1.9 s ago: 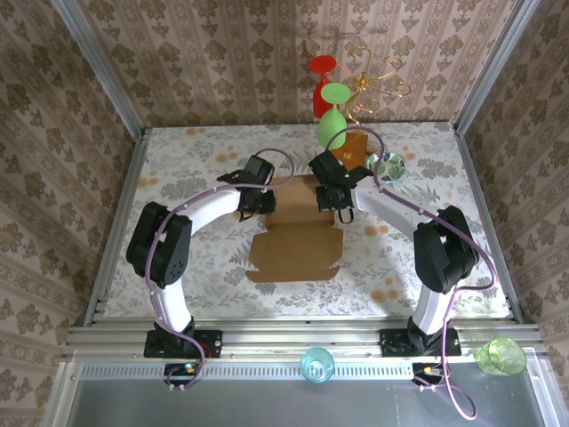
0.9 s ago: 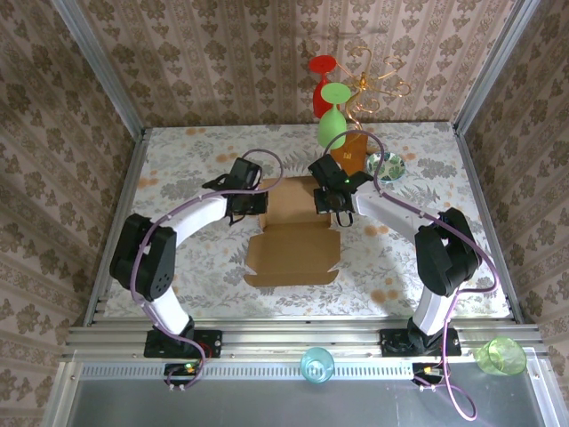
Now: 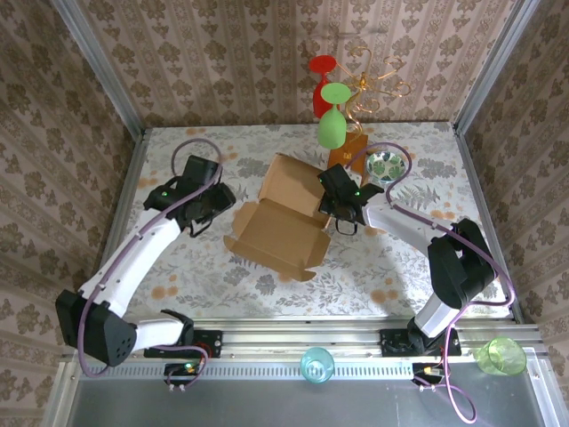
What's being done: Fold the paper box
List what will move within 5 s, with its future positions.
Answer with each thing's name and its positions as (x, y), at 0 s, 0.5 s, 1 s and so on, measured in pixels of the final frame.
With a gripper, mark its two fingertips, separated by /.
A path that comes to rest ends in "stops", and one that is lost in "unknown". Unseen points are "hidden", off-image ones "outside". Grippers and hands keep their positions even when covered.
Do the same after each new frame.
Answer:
brown cardboard box: (284, 216) (284, 211) (285, 209) (285, 207) (280, 210) (269, 208) (261, 209) (264, 217) (266, 223) stops
robot's left gripper: (213, 208)/(228, 199) (218, 248)/(233, 231) (236, 244)/(245, 232) (241, 230)/(241, 229) (232, 216)/(232, 216) (217, 185)/(218, 185) (249, 163)/(250, 163) (265, 176)/(265, 176) (275, 182)/(275, 183) (282, 187)/(282, 187) (281, 185)/(281, 185)
robot's right gripper: (333, 205)/(334, 205) (334, 207)/(335, 208) (333, 207)/(334, 208) (332, 212)/(333, 212) (321, 216)/(330, 223) (312, 208)/(325, 220) (308, 173)/(317, 179) (322, 176)/(330, 180) (321, 193)/(328, 200) (324, 197)/(327, 212) (328, 199)/(337, 202)

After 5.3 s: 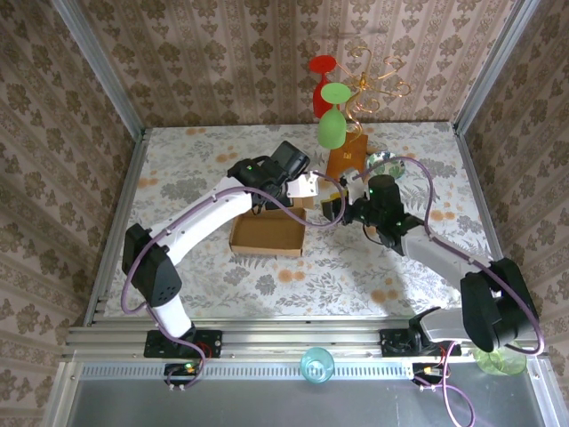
brown cardboard box: (269, 222) (269, 223) (269, 223) (272, 223) (266, 203) (268, 209) (274, 213) (275, 215) (276, 213) (270, 196) (266, 194)
robot's left gripper: (281, 188)/(281, 188) (279, 188)/(279, 188) (279, 188)/(279, 188) (280, 187)/(280, 187) (221, 148)/(238, 162) (195, 175)/(214, 183) (221, 175)/(235, 187) (233, 179)/(242, 187) (243, 181)/(243, 181) (234, 168)/(234, 168) (224, 172)/(224, 172)
robot's right gripper: (321, 203)/(331, 197) (305, 200)/(313, 191) (302, 198)/(310, 189) (302, 191)/(302, 190) (301, 192)/(302, 192) (305, 191)/(305, 191) (311, 196)/(311, 196) (311, 195)/(311, 195) (311, 192)/(312, 192) (302, 173)/(303, 173) (290, 164)/(290, 164)

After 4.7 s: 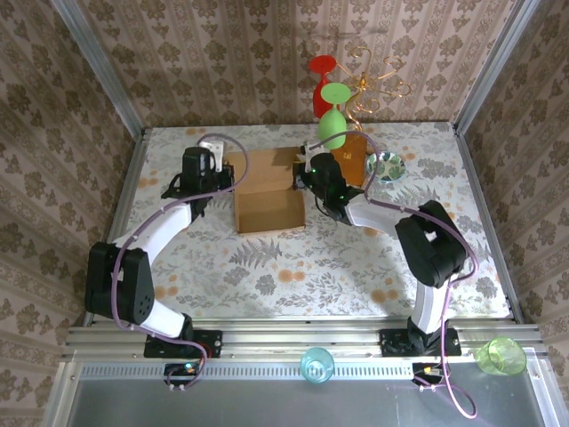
brown cardboard box: (267, 189) (266, 197) (267, 204) (271, 207) (277, 211) stops
robot's left gripper: (229, 169)/(229, 169) (225, 177)/(225, 177) (230, 189)/(231, 189) (236, 199)/(236, 199) (240, 202)/(240, 202) (243, 205)/(244, 205) (244, 205)/(244, 205) (244, 205)/(244, 205) (245, 205)/(245, 205) (245, 205)/(245, 205) (236, 215)/(251, 216)
robot's right gripper: (296, 163)/(297, 163) (289, 162)/(290, 162) (295, 173)/(295, 173) (298, 183)/(302, 183) (303, 187)/(309, 187) (310, 194)/(324, 196) (326, 204)/(338, 215) (313, 187)/(318, 208) (289, 190)/(291, 202) (291, 187)/(293, 195) (294, 204)/(294, 205)

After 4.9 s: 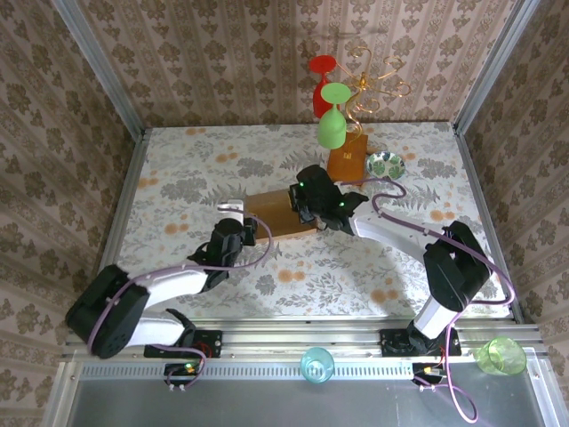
brown cardboard box: (280, 214) (281, 214) (283, 217) (285, 219) (289, 221) (291, 224) (292, 226) (290, 222) (288, 217) (287, 214) (286, 212)
robot's left gripper: (239, 214)/(251, 214) (215, 235)/(231, 232) (229, 226)/(243, 217) (248, 230)/(259, 224) (255, 231)/(262, 228) (261, 230)/(262, 230) (261, 230)/(261, 230) (257, 231)/(258, 231) (241, 230)/(251, 225) (228, 225)/(237, 206) (252, 227)/(254, 202)
robot's right gripper: (291, 197)/(291, 197) (299, 215)/(299, 216) (302, 227)/(302, 227) (303, 230)/(303, 230) (306, 232)/(306, 232) (323, 207)/(340, 224) (323, 219)/(342, 229) (309, 215)/(321, 225) (304, 213)/(309, 220) (308, 201)/(311, 213) (307, 202)/(311, 214)

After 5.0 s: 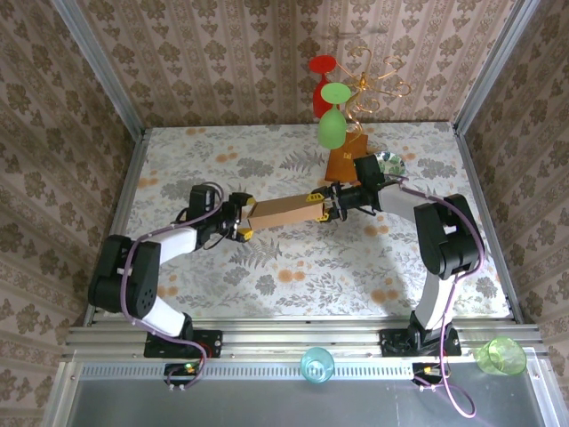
brown cardboard box: (286, 212) (288, 211) (280, 220) (262, 226) (258, 224) stops
robot's left gripper: (252, 227)/(254, 202) (266, 219)/(264, 205) (256, 231)/(254, 219) (235, 245)/(234, 233) (232, 241)/(231, 230) (232, 241)/(231, 230) (232, 241)/(231, 230) (233, 243)/(232, 232) (234, 243)/(232, 232) (234, 243)/(232, 232) (227, 245)/(222, 224)
robot's right gripper: (307, 202)/(311, 214) (308, 202)/(311, 214) (318, 192)/(326, 216) (322, 196)/(332, 194) (305, 205)/(315, 198) (301, 206)/(305, 202) (299, 204)/(299, 204) (297, 202)/(297, 202) (295, 202)/(295, 202) (296, 206)/(296, 206) (299, 206)/(300, 206)

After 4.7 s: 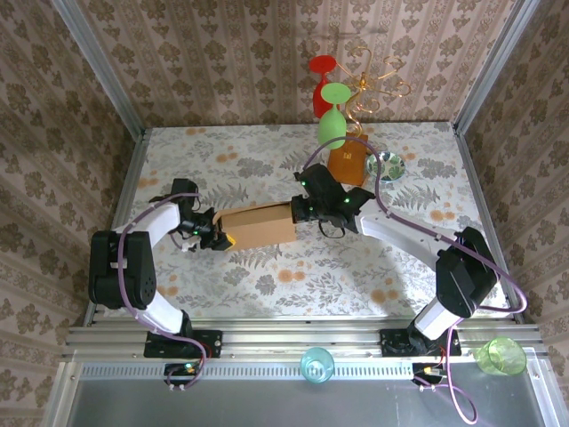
robot's left gripper: (234, 242)/(232, 231) (221, 240)/(217, 218) (192, 208)/(200, 200) (205, 210)/(222, 214) (212, 203)/(224, 207) (213, 204)/(226, 208) (219, 206)/(227, 209) (222, 206)/(225, 207) (224, 208)/(225, 208) (225, 210)/(227, 210) (226, 217)/(226, 217)

